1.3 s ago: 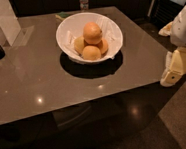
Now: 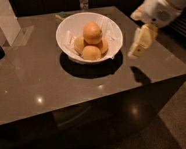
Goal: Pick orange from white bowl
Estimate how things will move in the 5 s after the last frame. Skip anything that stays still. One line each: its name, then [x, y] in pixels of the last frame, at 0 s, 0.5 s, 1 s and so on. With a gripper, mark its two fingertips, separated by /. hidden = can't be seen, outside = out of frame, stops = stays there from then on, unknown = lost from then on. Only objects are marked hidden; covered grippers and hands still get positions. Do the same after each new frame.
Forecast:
robot gripper: [131, 56]/[131, 17] [117, 52]/[119, 17] [113, 53]/[116, 18] [104, 52]/[109, 21] [95, 51]/[102, 24] [94, 49]/[101, 24] [90, 47]/[97, 23] [86, 46]/[94, 23] [86, 44]/[93, 26] [87, 42]/[92, 28] [87, 42]/[92, 28]

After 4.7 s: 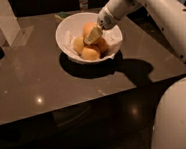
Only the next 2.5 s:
large orange: [92, 33] [92, 33] [92, 34] [96, 33] [105, 31] [111, 30]
robot gripper: [87, 42]/[92, 28] [86, 42]/[92, 28] [87, 42]/[92, 27] [90, 41]/[95, 25] [99, 40]/[103, 23] [105, 38]/[108, 21]

